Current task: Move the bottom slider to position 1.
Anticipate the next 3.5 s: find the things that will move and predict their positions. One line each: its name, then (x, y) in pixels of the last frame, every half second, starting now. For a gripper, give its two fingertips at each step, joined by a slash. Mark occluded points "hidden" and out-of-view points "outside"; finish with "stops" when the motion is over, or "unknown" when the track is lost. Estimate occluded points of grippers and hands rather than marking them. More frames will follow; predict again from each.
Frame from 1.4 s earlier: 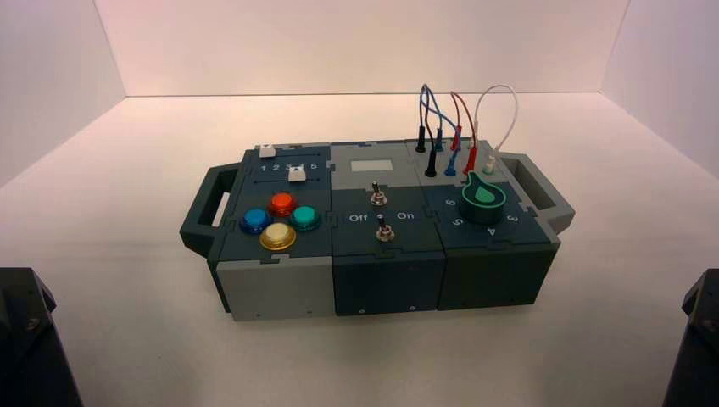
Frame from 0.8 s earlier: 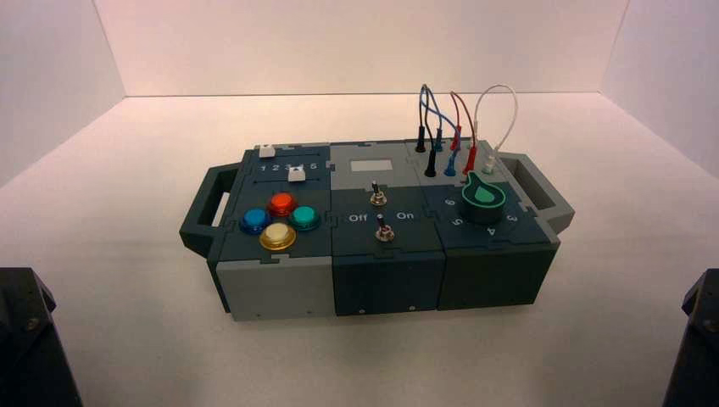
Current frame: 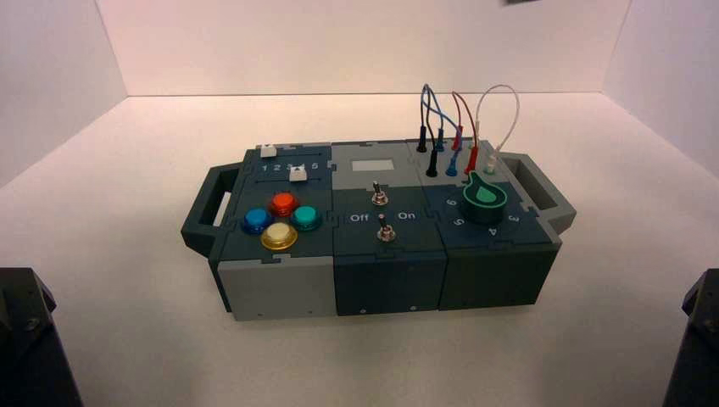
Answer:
white slider knob: (297, 173) (297, 173) (297, 173) (297, 173) (295, 173) (288, 173) (277, 174) (266, 175)
right gripper: (502, 3)/(508, 4) (381, 88)/(388, 90) (321, 170)/(328, 171) (313, 175)/(319, 177) (305, 177)/(310, 179) (297, 176)/(302, 177) (287, 179)/(292, 180) (277, 181)/(282, 182)

